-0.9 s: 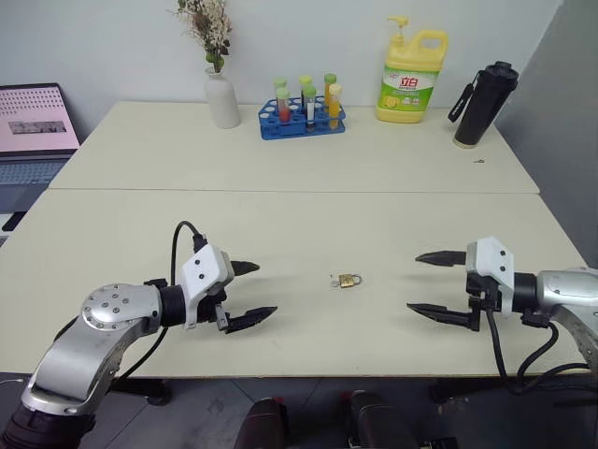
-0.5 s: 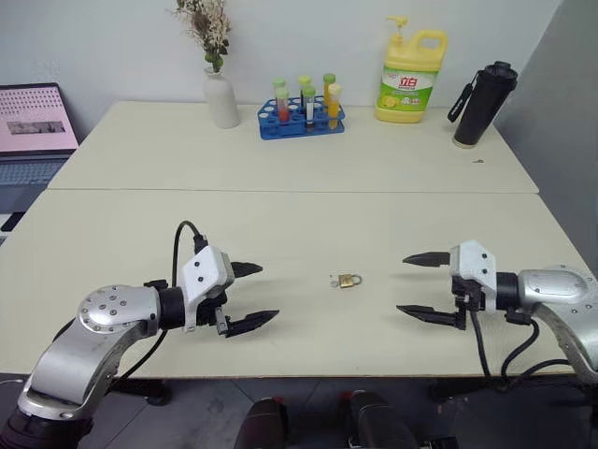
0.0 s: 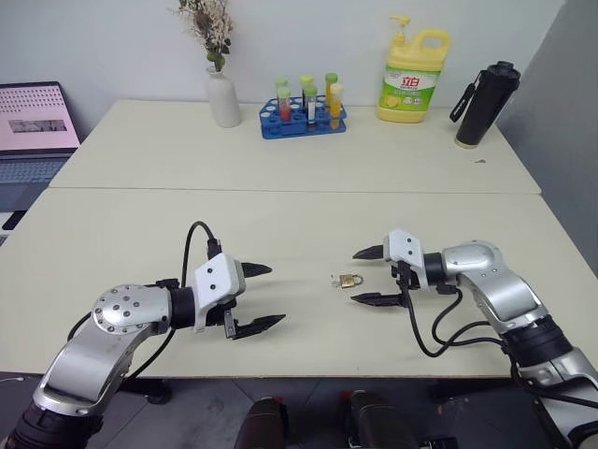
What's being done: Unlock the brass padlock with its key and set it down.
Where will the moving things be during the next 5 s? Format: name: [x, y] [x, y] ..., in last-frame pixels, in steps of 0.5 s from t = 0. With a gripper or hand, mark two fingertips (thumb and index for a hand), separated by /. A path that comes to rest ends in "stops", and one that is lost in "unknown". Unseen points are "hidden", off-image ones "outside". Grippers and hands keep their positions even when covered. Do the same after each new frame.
brass padlock: [349, 281] [349, 281] [349, 281] [358, 259] [364, 238] [362, 235] [361, 236] stops
small silver key: [335, 283] [335, 283] [335, 284] [343, 260] [349, 236] [346, 233] [344, 234] [344, 236] stops
left gripper: [273, 269]/[286, 315] [277, 277]/[291, 324] [281, 278]/[294, 325] [291, 259]/[307, 300] [322, 232]/[338, 265] [337, 222]/[352, 251] [342, 228]/[351, 244] [345, 235]/[349, 239] [345, 238]/[347, 239] [344, 231]/[347, 242] [338, 216]/[353, 250]
right gripper: [352, 257]/[350, 297] [342, 268]/[343, 307] [340, 275]/[340, 294] [348, 252]/[351, 267] [356, 229]/[358, 245] [354, 226]/[356, 242] [353, 226]/[355, 242] [352, 226]/[354, 242] stops
human hand: outside outside outside outside outside outside outside outside outside [39, 164]/[59, 160] [30, 152]/[52, 148]

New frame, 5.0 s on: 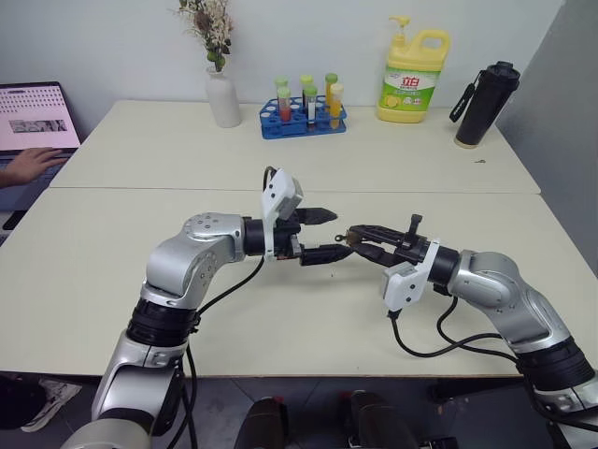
brass padlock: [357, 238] [355, 236] [354, 234] [353, 233] [354, 234] [354, 237] [351, 249] [348, 262] [346, 273] [345, 282] [346, 279]
small silver key: [341, 239] [339, 236] [336, 234] [334, 233] [335, 232] [335, 234] [332, 245] [331, 256] [330, 269] [330, 278] [331, 275]
left gripper: [338, 216]/[353, 250] [343, 222]/[354, 245] [348, 228]/[355, 240] [350, 231]/[355, 237] [352, 234]/[357, 240] [353, 237]/[357, 244] [351, 247]/[355, 256] [348, 258]/[352, 266] [346, 272]/[350, 275] [345, 281]/[349, 282] [345, 274]/[353, 276]
right gripper: [349, 228]/[350, 245] [350, 224]/[349, 245] [350, 220]/[348, 245] [358, 218]/[352, 252] [358, 234]/[356, 250] [360, 244]/[359, 248] [359, 246]/[359, 250] [359, 258]/[358, 273] [365, 268]/[361, 302] [365, 269]/[358, 318] [363, 262]/[355, 311]

